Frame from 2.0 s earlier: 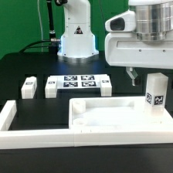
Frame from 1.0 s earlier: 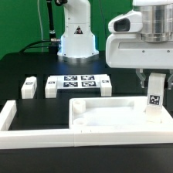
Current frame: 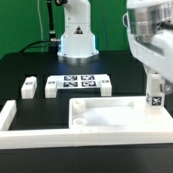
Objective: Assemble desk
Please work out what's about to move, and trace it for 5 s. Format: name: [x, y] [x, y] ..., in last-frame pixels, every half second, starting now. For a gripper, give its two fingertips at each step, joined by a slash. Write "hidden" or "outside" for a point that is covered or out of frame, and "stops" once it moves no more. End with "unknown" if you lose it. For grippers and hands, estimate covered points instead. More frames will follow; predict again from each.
gripper: [156, 86]/[162, 91] [153, 81]/outside [135, 94]/[168, 91] [143, 94]/[161, 93] [145, 93]/[159, 95] [150, 92]/[158, 97] [150, 91]/[152, 97] [151, 89]/[153, 100] [151, 65]/[159, 75] [151, 67]/[158, 78] [141, 55]/[161, 59]

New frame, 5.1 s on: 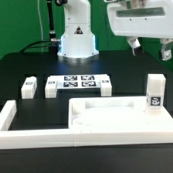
white table leg: [106, 86] [106, 86] [106, 86] [106, 86] [106, 86] [106, 86] [106, 86] [106, 86] [106, 86] [105, 75] [100, 62]
gripper: [141, 56]/[165, 58] [135, 60]/[164, 59] [126, 72]/[154, 70] [111, 78]/[137, 74] [106, 75]/[131, 72] [98, 77]/[121, 76] [96, 84]/[118, 84] [96, 88]/[117, 88] [101, 88]/[111, 88] [102, 76]/[112, 76] [94, 62]/[105, 62]

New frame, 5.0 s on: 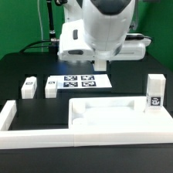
white table leg: [100, 62] [98, 54] [98, 63] [92, 74] [80, 82] [78, 86] [79, 89] [81, 92] [79, 92] [80, 97] [78, 100]
gripper: [94, 62]/[105, 62] [93, 50]/[106, 49] [91, 54]/[104, 53] [78, 59]/[93, 58] [72, 64]/[87, 64] [63, 67]/[78, 67] [73, 75]/[87, 75] [74, 76]/[88, 77] [72, 74]/[87, 74] [73, 81]/[88, 81] [72, 84]/[87, 84]

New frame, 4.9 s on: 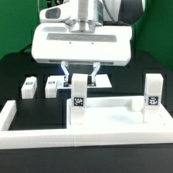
white table leg: [79, 100] [77, 99] [77, 99] [77, 99] [77, 99] [80, 99] [83, 98] [81, 99] [81, 99] stops
gripper: [72, 84]/[87, 84] [64, 84]/[95, 85] [63, 84]/[95, 85] [68, 80]/[99, 78] [64, 86]/[96, 84] [71, 86]/[86, 85] [72, 85]/[82, 86] [79, 83]/[83, 87] [64, 86]/[90, 87] [66, 89]/[98, 86] [72, 88]/[89, 87]

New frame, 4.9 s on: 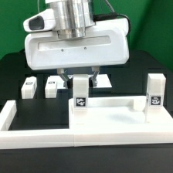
gripper: [68, 88]/[93, 87] [73, 87]/[84, 88] [81, 85]/[83, 89] [80, 83]/[90, 91] [74, 85]/[96, 87] [63, 88]/[93, 86] [71, 88]/[84, 88] [80, 86]/[85, 89] [84, 86]/[84, 90] [75, 86]/[91, 91] [67, 90]/[99, 87]

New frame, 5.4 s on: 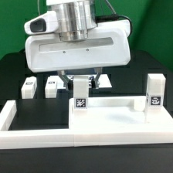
white table leg: [155, 98] [156, 98] [156, 98] [154, 98] [154, 98] [154, 98] [152, 98] [151, 98] [152, 98] [153, 96] [153, 96]
white table leg: [81, 101] [80, 99] [80, 100] [79, 101] [79, 101] [79, 101] [76, 100] [75, 99] [77, 99] [79, 101] [79, 101]
gripper: [73, 89]/[91, 88] [76, 86]/[85, 89] [83, 84]/[85, 89] [76, 84]/[91, 91] [70, 87]/[95, 89] [69, 89]/[93, 88] [70, 89]/[84, 89] [67, 87]/[80, 89] [67, 83]/[88, 86] [76, 70]/[103, 73] [82, 69]/[106, 74]

